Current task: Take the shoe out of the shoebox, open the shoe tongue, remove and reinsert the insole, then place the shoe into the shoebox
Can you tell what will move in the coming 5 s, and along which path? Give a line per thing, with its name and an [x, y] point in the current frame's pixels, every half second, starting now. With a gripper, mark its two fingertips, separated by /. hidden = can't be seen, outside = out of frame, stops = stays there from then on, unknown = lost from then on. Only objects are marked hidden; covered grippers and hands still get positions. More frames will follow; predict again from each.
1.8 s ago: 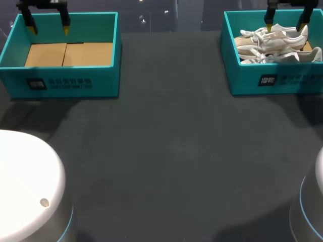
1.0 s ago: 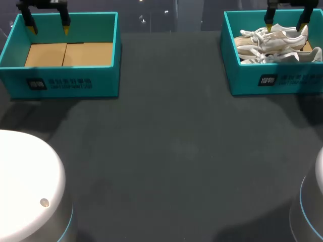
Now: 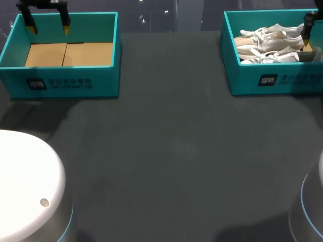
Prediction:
white sneaker: [280, 64] [280, 64] [280, 64] [280, 64] [280, 63] [280, 59] [282, 53] [285, 43] [288, 32] [290, 19] [287, 9]
robot's right gripper: [305, 46]/outside [310, 53]/outside [310, 59]/outside [306, 65]/outside [312, 68]/[319, 68] [314, 67]/[319, 67] [319, 59]/outside outside outside outside outside

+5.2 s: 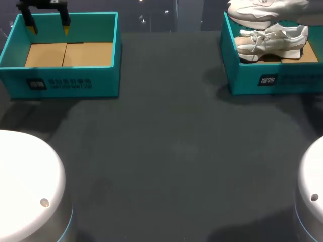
white sneaker: [281, 8] [263, 26] [239, 58] [222, 93] [208, 116] [193, 132] [183, 147] [180, 152] [177, 156] stops
robot's right gripper: outside [314, 22]/[321, 22] [291, 56]/[299, 55] [273, 91]/[280, 91] [258, 110]/[265, 110] [241, 125]/[247, 125] [229, 141]/[235, 141] [226, 149]/[232, 149] [223, 153]/[228, 153] [221, 154]/[227, 154] [211, 152]/[233, 152]

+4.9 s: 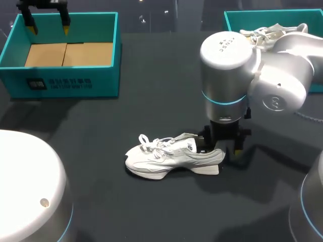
robot's right gripper: [215, 153]/[231, 153] [214, 137]/[243, 139] [234, 122]/[260, 117] [251, 123]/[266, 112] [266, 125]/[272, 111] [278, 132]/[280, 113] [284, 140]/[285, 120] [285, 142]/[284, 120] [280, 152]/[278, 128] [277, 153]/[275, 130] [264, 155]/[263, 132]

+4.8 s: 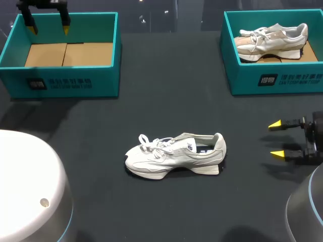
robot's left gripper: [39, 34]/[66, 33] [39, 34]/[66, 33] [39, 34]/[66, 33] [39, 34]/[66, 33] [39, 34]/[66, 33] [39, 34]/[66, 33] [39, 34]/[66, 33] [39, 34]/[66, 33] [39, 34]/[66, 33] [40, 34]/[66, 34] [54, 44]/[82, 39]
robot's right gripper: [271, 154]/[269, 131] [255, 157]/[255, 134] [238, 161]/[239, 138] [229, 166]/[229, 143] [221, 166]/[222, 143] [213, 167]/[213, 144] [206, 168]/[206, 145] [203, 167]/[203, 146] stops

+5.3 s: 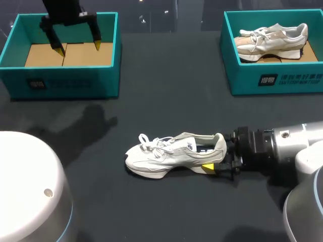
robot's left gripper: [66, 55]/[96, 49] [92, 71]/[123, 66] [115, 86]/[146, 84] [138, 104]/[170, 104] [153, 122]/[185, 124] [166, 131]/[197, 132] [166, 135]/[197, 135] [172, 138]/[201, 139] [173, 142]/[201, 146] [173, 141]/[199, 147] [170, 144]/[191, 152]

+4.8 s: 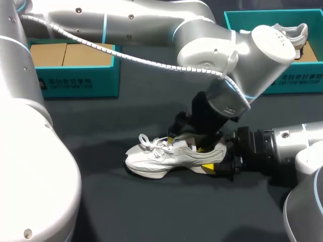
robot's left gripper: [170, 142]/[194, 150] [169, 145]/[187, 153] [174, 142]/[185, 147] [179, 140]/[180, 140] [160, 132]/[161, 133] [141, 138]/[145, 138] [135, 145]/[139, 145] [125, 147]/[138, 146] [125, 140]/[147, 139] [132, 119]/[158, 120] [148, 105]/[163, 111]

